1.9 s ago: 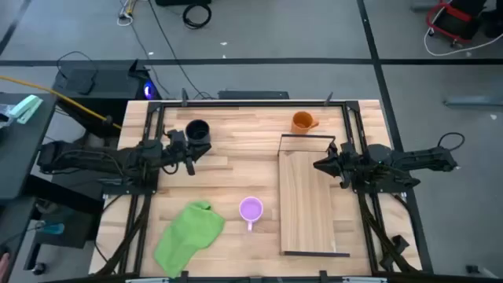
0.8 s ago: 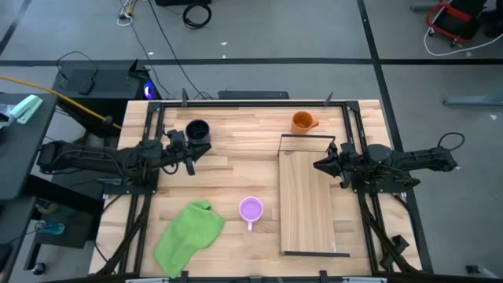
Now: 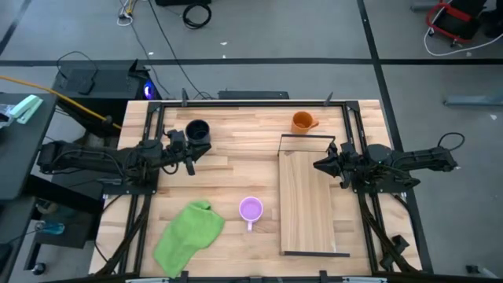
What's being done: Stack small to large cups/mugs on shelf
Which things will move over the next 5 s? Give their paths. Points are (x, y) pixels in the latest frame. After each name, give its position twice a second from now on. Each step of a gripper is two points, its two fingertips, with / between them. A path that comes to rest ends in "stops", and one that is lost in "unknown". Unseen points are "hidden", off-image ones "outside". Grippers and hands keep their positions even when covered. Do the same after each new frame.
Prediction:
robot's right gripper: (314, 165)/(313, 164) (314, 165)/(313, 164) (314, 165)/(313, 164) (314, 165)/(313, 164) (314, 165)/(313, 164) (318, 160)/(317, 159) (355, 123)/(353, 122) (356, 90)/(357, 89) (351, 94)/(353, 94) (347, 93)/(348, 94) (330, 96)/(332, 96)

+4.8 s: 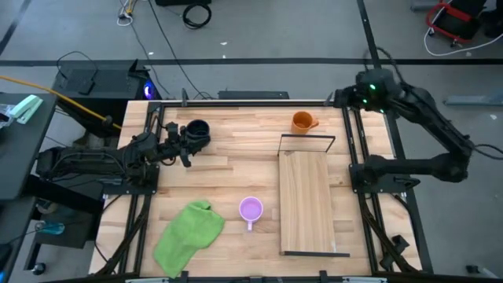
orange mug: (303, 123) (303, 123) (303, 123) (303, 123) (303, 123) (303, 123) (303, 123) (303, 124) (303, 124) (302, 123) (297, 114)
robot's right gripper: (338, 94)/(340, 94) (324, 99)/(325, 99) (321, 104)/(323, 104) (315, 110)/(317, 110) (310, 118)/(313, 117) (311, 119)/(315, 118) (309, 120)/(314, 120) (307, 118)/(312, 118) (309, 122)/(313, 121) (308, 120)/(312, 120) (308, 118)/(308, 118)

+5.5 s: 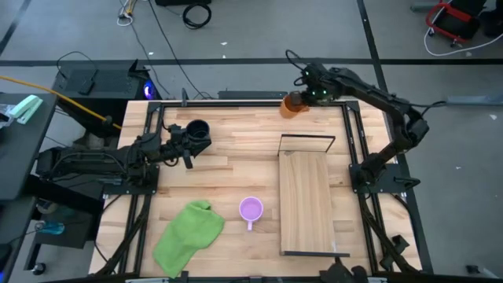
orange mug: (292, 106) (273, 98) (255, 119) (250, 147) (252, 152) (254, 158) stops
robot's left gripper: (211, 140)/(211, 142) (211, 140)/(211, 142) (211, 140)/(211, 142) (211, 140)/(211, 142) (211, 140)/(211, 142) (211, 141)/(212, 142) (211, 141)/(212, 142) (211, 141)/(212, 142) (211, 141)/(212, 142) (214, 172)/(214, 173) (225, 182)/(225, 184)
robot's right gripper: (301, 102)/(301, 102) (283, 94)/(284, 94) (260, 112)/(260, 112) (255, 142)/(255, 142) (257, 150)/(257, 149) (258, 150)/(258, 150) (259, 152)/(259, 151) (258, 153)/(260, 151) (258, 145)/(261, 142) (268, 134)/(271, 132) (292, 147)/(296, 143)

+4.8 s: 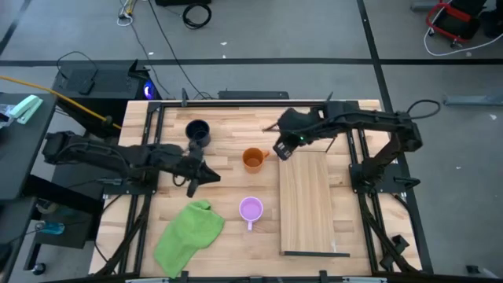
purple mug: (251, 211) (251, 211) (251, 211) (250, 209) (249, 208) (248, 206) (246, 203) stops
robot's left gripper: (221, 178)/(220, 180) (237, 188)/(237, 190) (247, 199)/(247, 202) (245, 200)/(245, 202) (246, 196)/(247, 198) (248, 192)/(249, 194) (243, 194)/(243, 196) (242, 196)/(242, 197) (250, 196)/(251, 197) (240, 184)/(242, 188) (235, 183)/(238, 189)
robot's right gripper: (283, 142)/(286, 139) (306, 160)/(309, 156) (317, 178)/(320, 174) (314, 184)/(317, 180) stops

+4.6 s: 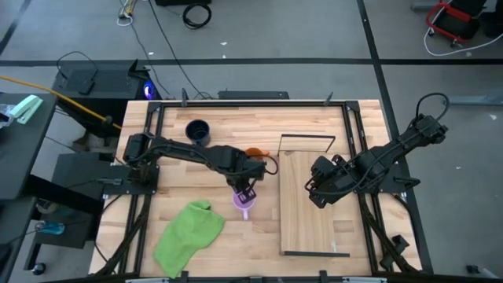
purple mug: (244, 201) (246, 201) (247, 201) (251, 198) (255, 193) (259, 189) (256, 187) (257, 188) (263, 190) stops
robot's left gripper: (239, 183)/(242, 187) (236, 184)/(239, 190) (240, 187)/(241, 189) (244, 188)/(244, 188) (247, 181)/(247, 182) (248, 182)/(248, 182) (245, 183)/(245, 183) (245, 183)/(247, 183) (252, 184)/(254, 185) (250, 183)/(254, 185) (242, 177)/(246, 180)
robot's right gripper: (311, 185)/(314, 181) (311, 185)/(314, 181) (311, 185)/(314, 181) (315, 183)/(318, 179) (324, 189)/(327, 185) (318, 203)/(320, 199) (316, 203)/(319, 199) (316, 203)/(319, 200) (316, 203)/(318, 200) (315, 203)/(318, 200) (309, 201)/(311, 198)

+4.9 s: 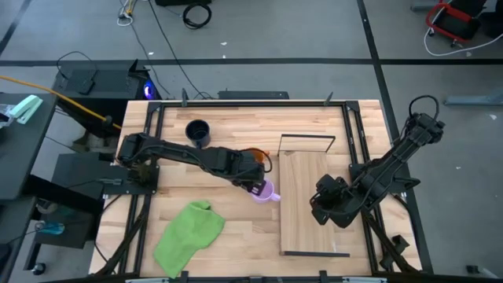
purple mug: (263, 190) (263, 190) (263, 190) (263, 190) (263, 190) (263, 190) (263, 190) (263, 191) (260, 193) (268, 185) (290, 170)
robot's left gripper: (245, 179)/(249, 181) (220, 164)/(223, 167) (202, 140)/(204, 141) (190, 139)/(192, 140) (193, 157)/(196, 158) (197, 164)/(200, 165) stops
robot's right gripper: (312, 203)/(314, 200) (293, 175)/(296, 172) (289, 161)/(292, 159) (283, 159)/(286, 157) (272, 173)/(275, 171) (272, 182)/(275, 179) (269, 184)/(272, 181) (268, 185)/(271, 182) (266, 184)/(267, 184) (264, 179)/(264, 179) (289, 157)/(289, 157)

